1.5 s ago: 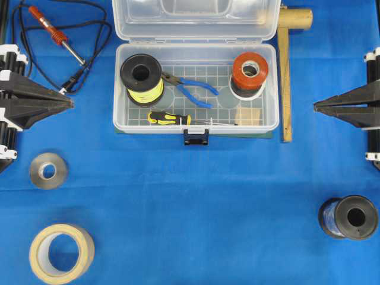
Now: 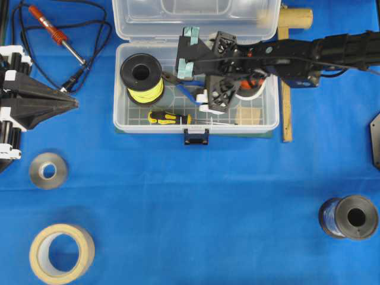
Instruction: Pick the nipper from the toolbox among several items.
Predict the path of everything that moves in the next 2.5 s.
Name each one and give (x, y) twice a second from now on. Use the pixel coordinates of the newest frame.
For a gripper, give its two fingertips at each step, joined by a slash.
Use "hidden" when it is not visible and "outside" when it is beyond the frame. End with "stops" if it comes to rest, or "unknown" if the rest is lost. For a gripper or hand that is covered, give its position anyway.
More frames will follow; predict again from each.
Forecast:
blue-handled nipper: (190, 89) (190, 89) (187, 71) (209, 113) (204, 179) (193, 186)
right gripper: (194, 76)/(193, 93) (191, 80)/(191, 86) (191, 61)/(191, 67) (214, 99)/(214, 105) (210, 167)/(210, 174) (196, 180)/(197, 186)

